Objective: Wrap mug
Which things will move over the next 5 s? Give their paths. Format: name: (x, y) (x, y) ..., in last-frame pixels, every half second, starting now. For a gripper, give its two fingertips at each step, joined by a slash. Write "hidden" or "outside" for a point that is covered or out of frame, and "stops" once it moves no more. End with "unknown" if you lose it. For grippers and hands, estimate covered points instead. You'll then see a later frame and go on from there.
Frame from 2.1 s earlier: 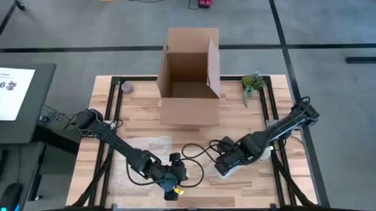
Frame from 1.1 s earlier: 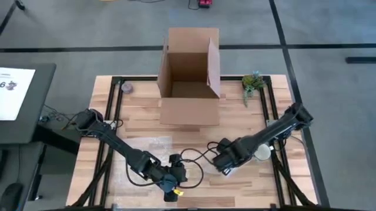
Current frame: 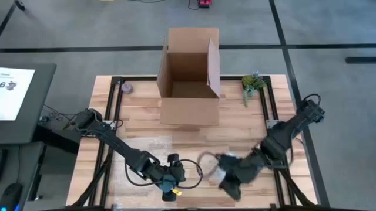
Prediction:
crumpled clear bubble wrap: (226, 167) (227, 165) (228, 163) (232, 162) (234, 160) (234, 160) (234, 160) (234, 160) (234, 160) (232, 160) (223, 159)
left gripper: (186, 179)/(184, 176) (186, 179)/(185, 177) (187, 179)/(186, 177) (189, 178)/(188, 177) (189, 182)/(188, 180) stops
right gripper: (223, 180)/(221, 175) (220, 175)/(218, 171) (217, 170)/(216, 167) (220, 166)/(218, 163) (218, 166)/(216, 163) (220, 164)/(218, 162) (219, 164)/(217, 162) (218, 164)/(216, 162) (217, 165)/(215, 163) (216, 164)/(215, 162) (215, 161)/(213, 158)

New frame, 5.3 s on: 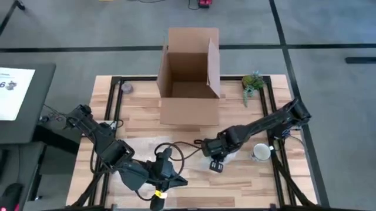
crumpled clear bubble wrap: (218, 158) (218, 160) (216, 160) (214, 157) (210, 158) (206, 161) (203, 164) stops
left gripper: (188, 183)/(187, 182) (188, 183)/(188, 182) (188, 181)/(187, 180) (187, 176)/(186, 174) (189, 174)/(189, 171) (194, 173)/(193, 169) (198, 172)/(197, 167) (199, 170)/(198, 165) stops
right gripper: (214, 158)/(213, 156) (215, 160)/(213, 157) (214, 160)/(213, 158) (212, 158)/(211, 156) (209, 159)/(208, 156) (206, 161)/(205, 159) (204, 163)/(203, 161) stops

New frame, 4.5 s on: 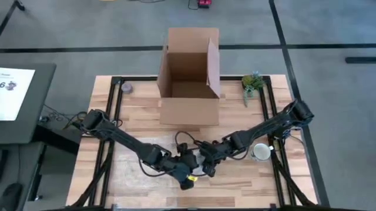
crumpled clear bubble wrap: (203, 164) (203, 166) (211, 166) (210, 166) (208, 166) (207, 166) (207, 166) (206, 167) (207, 168) (205, 171) (200, 175)
left gripper: (200, 167)/(198, 162) (200, 169)/(199, 164) (201, 168)/(200, 164) (200, 169)/(199, 164) (199, 170)/(198, 165) (199, 171)/(197, 166) (196, 172)/(195, 167) (189, 175)/(189, 169) (190, 176)/(189, 170) stops
right gripper: (204, 164)/(203, 161) (204, 164)/(203, 162) (206, 164)/(204, 161) (205, 164)/(203, 161) (205, 165)/(202, 161) (205, 165)/(202, 162) (204, 166)/(201, 162) (199, 167)/(197, 163) (200, 169)/(198, 165) (200, 174)/(198, 171) (199, 173)/(198, 170)

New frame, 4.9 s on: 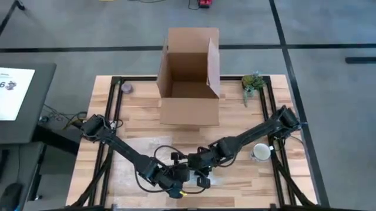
left gripper: (190, 178)/(189, 173) (193, 175)/(192, 171) (193, 175)/(192, 171) (193, 174)/(192, 171) (193, 174)/(192, 171) (193, 174)/(192, 171) (193, 175)/(192, 172) (193, 174)/(193, 171) (196, 171)/(196, 168) stops

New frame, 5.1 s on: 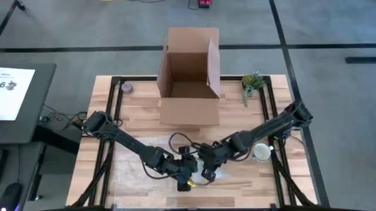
crumpled clear bubble wrap: (205, 172) (207, 168) (207, 172) (204, 171) (201, 169) (201, 167) (201, 166) (200, 165) (199, 163) (202, 162) (206, 162)
left gripper: (197, 171)/(197, 168) (202, 162)/(201, 159) (200, 166)/(199, 164) (197, 169)/(197, 166) (197, 166)/(197, 164) (199, 161)/(199, 159) (201, 156)/(201, 154) (193, 155)/(193, 153) (186, 162)/(186, 159) (179, 169)/(179, 165) (175, 173)/(174, 168)
right gripper: (205, 169)/(203, 165) (208, 173)/(206, 169) (208, 176)/(206, 173) (207, 171)/(205, 168) (206, 168)/(205, 165) (205, 170)/(204, 167) (205, 171)/(203, 168) (205, 168)/(203, 165) (201, 164)/(200, 162) (203, 159)/(202, 157) (206, 155)/(204, 153)

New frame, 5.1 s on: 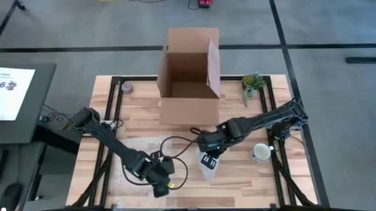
crumpled clear bubble wrap: (208, 162) (207, 162) (206, 159) (206, 158) (207, 155) (209, 154) (209, 154) (203, 154) (199, 152) (203, 164) (199, 174)
left gripper: (175, 172)/(173, 168) (185, 172)/(183, 168) (200, 169)/(198, 164) (201, 162)/(200, 157) (203, 159)/(201, 154) (203, 157)/(202, 154) (200, 155)/(199, 153) (194, 153)/(193, 150) (194, 152)/(193, 150) (193, 164)/(192, 161) (182, 173)/(180, 170)
right gripper: (207, 154)/(205, 152) (207, 154)/(205, 152) (205, 154)/(203, 151) (206, 156)/(204, 154) (209, 157)/(206, 154) (211, 162)/(209, 157) (210, 168)/(208, 162) (205, 163)/(203, 158) (201, 158)/(200, 154) (200, 165)/(199, 162) (199, 167)/(198, 165)

